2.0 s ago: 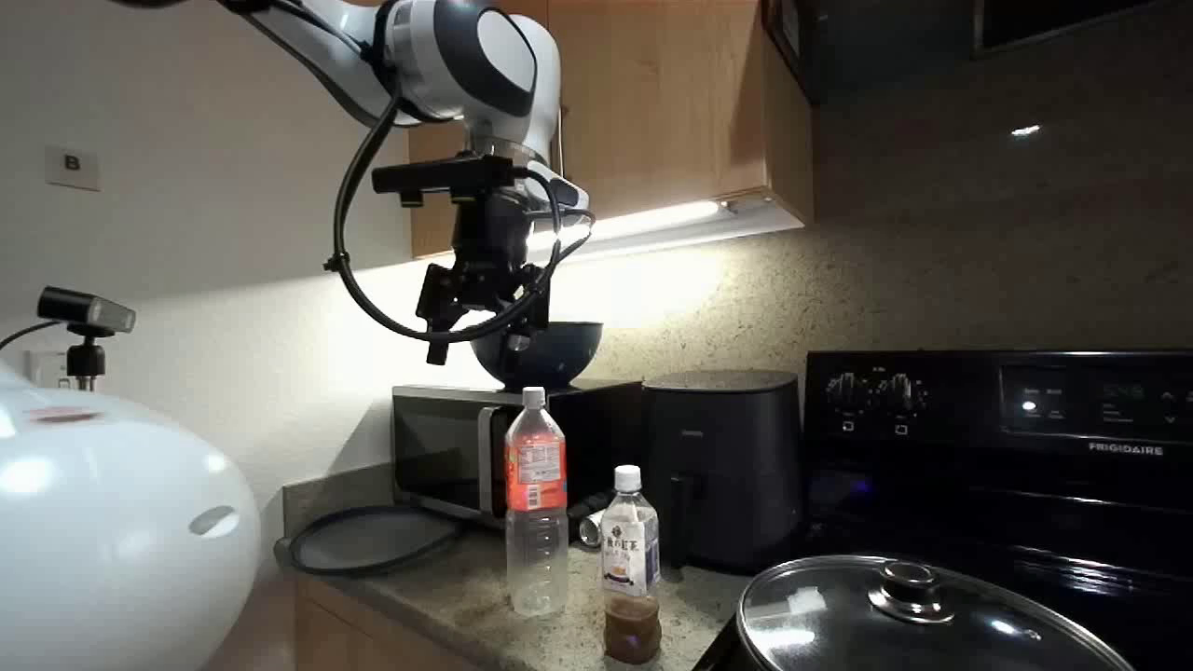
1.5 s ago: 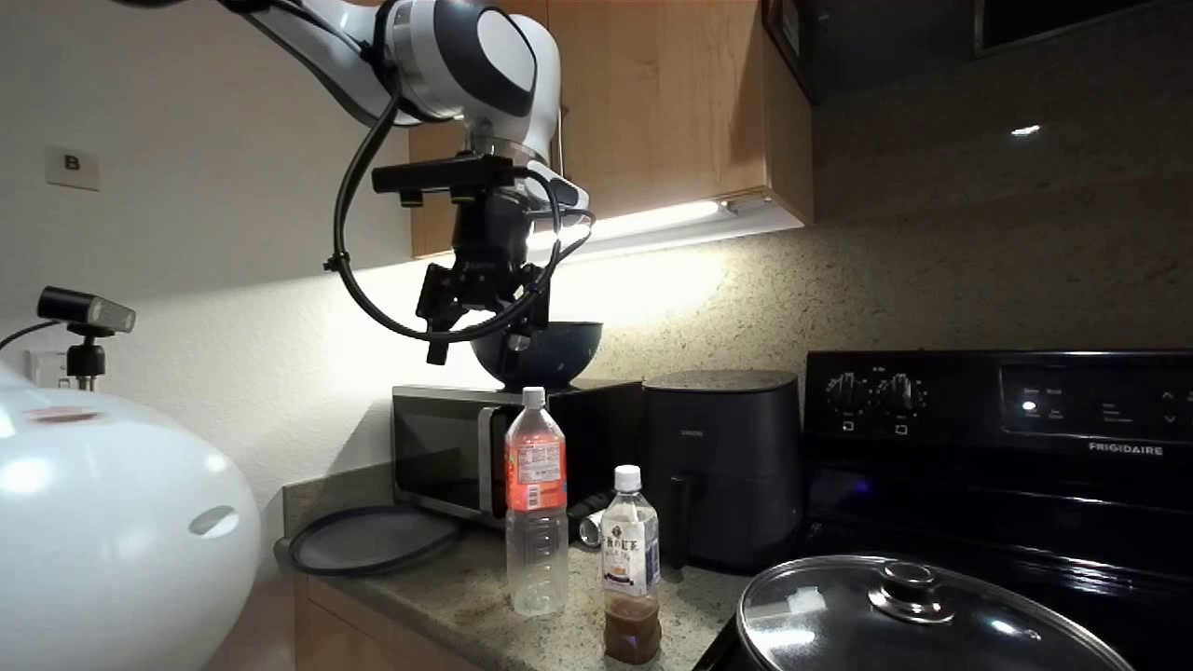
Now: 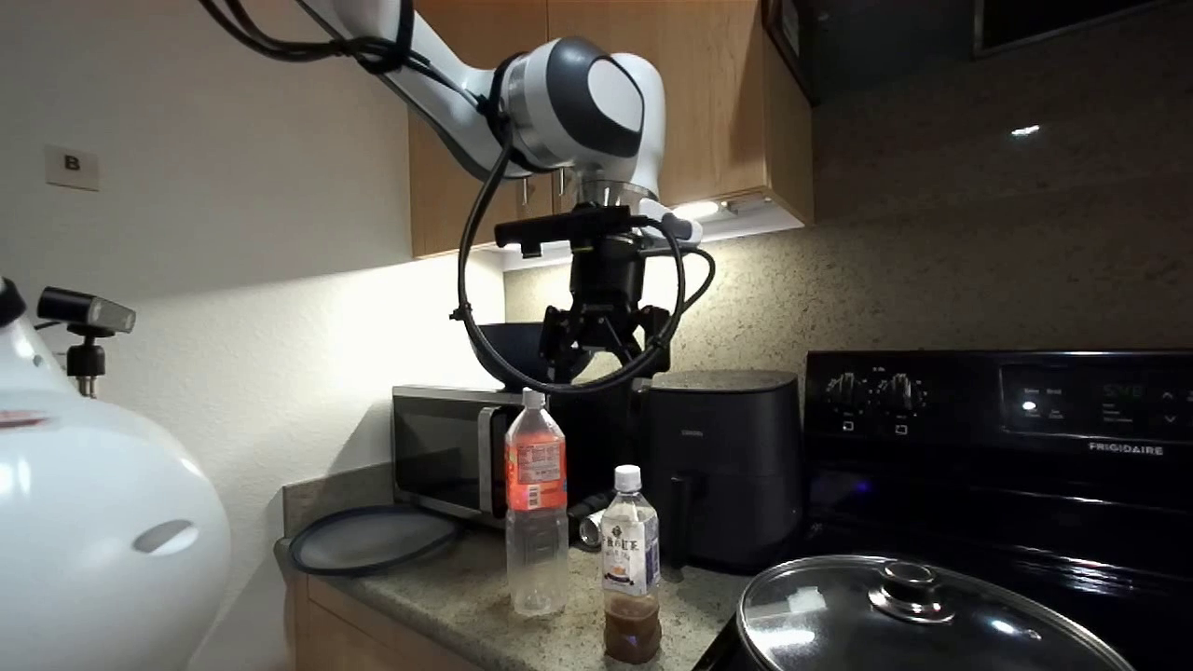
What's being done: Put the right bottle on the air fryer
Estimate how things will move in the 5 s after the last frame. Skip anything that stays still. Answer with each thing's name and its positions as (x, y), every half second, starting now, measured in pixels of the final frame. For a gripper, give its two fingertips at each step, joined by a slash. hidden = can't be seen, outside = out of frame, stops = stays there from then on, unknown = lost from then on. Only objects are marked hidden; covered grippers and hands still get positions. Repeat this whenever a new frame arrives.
gripper: (630, 418)/(565, 407) (682, 472)/(615, 455) (652, 454)/(587, 438) (635, 456)/(572, 440) (674, 466)/(616, 446) (682, 485)/(624, 464) (639, 483)/(584, 463) (635, 488)/(580, 467) (649, 495)/(594, 472) (651, 511)/(593, 486) (661, 505)/(602, 483)

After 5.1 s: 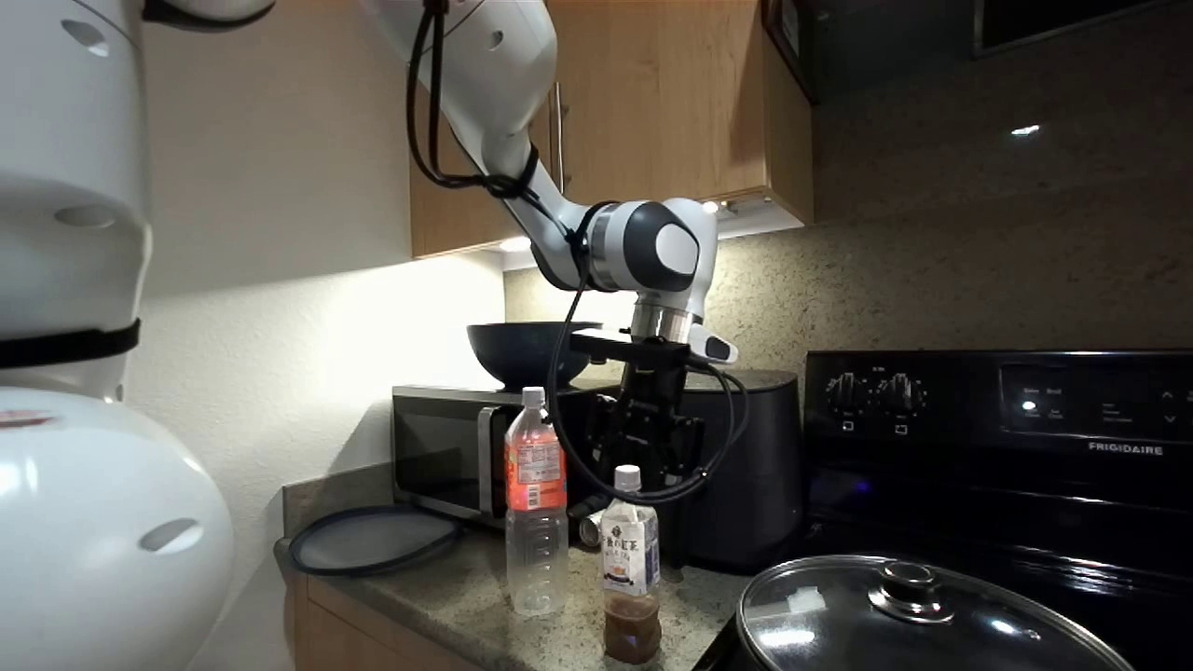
small bottle of brown drink with white label: (630, 567) (632, 567) (638, 567) (644, 531) (638, 421) (645, 372) (650, 351) (654, 338) (658, 319) (655, 276) (666, 283)
gripper: (661, 505)/(605, 484) (651, 505)/(623, 495) (656, 502)/(632, 494) (658, 469)/(634, 464) (640, 370)/(619, 370) (647, 311)/(627, 311) (649, 265)/(629, 266) (662, 251)/(641, 253) (665, 257)/(645, 259) (657, 203)/(637, 206) (674, 225)/(655, 227)

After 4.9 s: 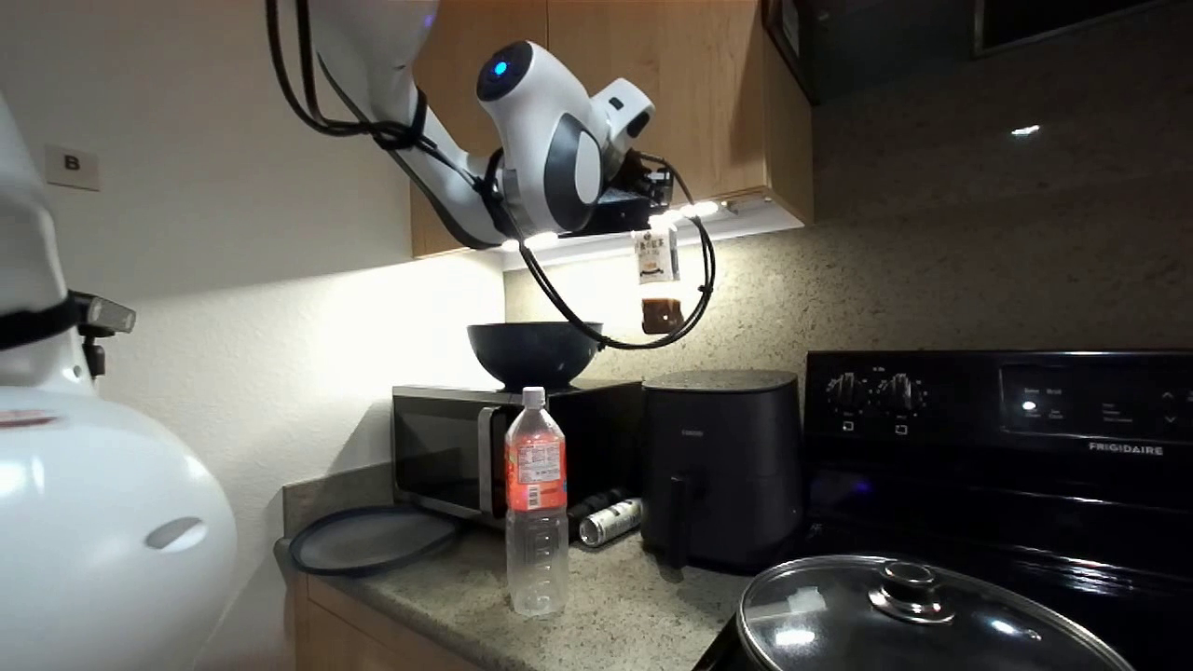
small bottle of brown drink with white label: (658, 268) (686, 322) (694, 329) (706, 331) (720, 333) (734, 334) (752, 334) (772, 334) (721, 321) (657, 329) (669, 333)
gripper: (664, 208)/(645, 211) (696, 269)/(678, 270) (713, 270)/(692, 271) (727, 271)/(684, 272) (752, 289)/(704, 291) (774, 297)/(722, 301) (777, 302)/(742, 304) (802, 301)/(765, 303) (748, 291)/(714, 294) (675, 301)/(645, 304) (686, 308)/(656, 311)

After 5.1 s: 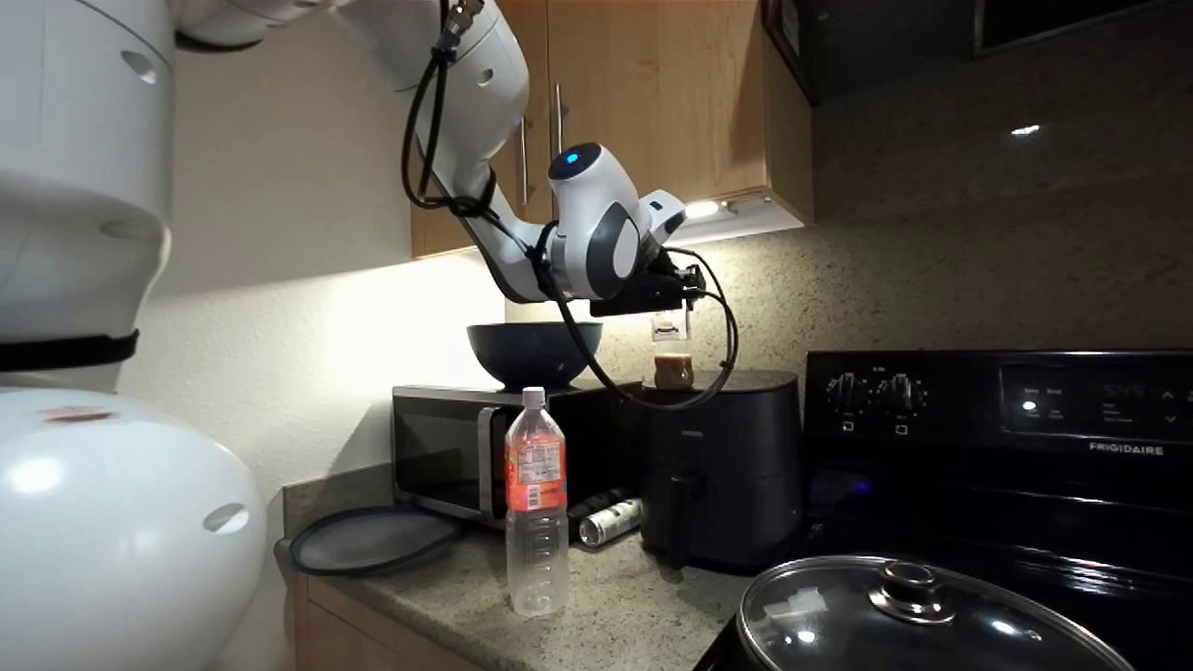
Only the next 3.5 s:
small bottle of brown drink with white label: (671, 334) (707, 335) (710, 335) (711, 336) (718, 338) stops
gripper: (691, 308)/(661, 311) (726, 305)/(695, 309) (735, 316)/(694, 322) (738, 319)/(691, 326) (755, 334)/(707, 340) (753, 341)/(705, 346) (752, 352)/(703, 355) (740, 312)/(692, 318)

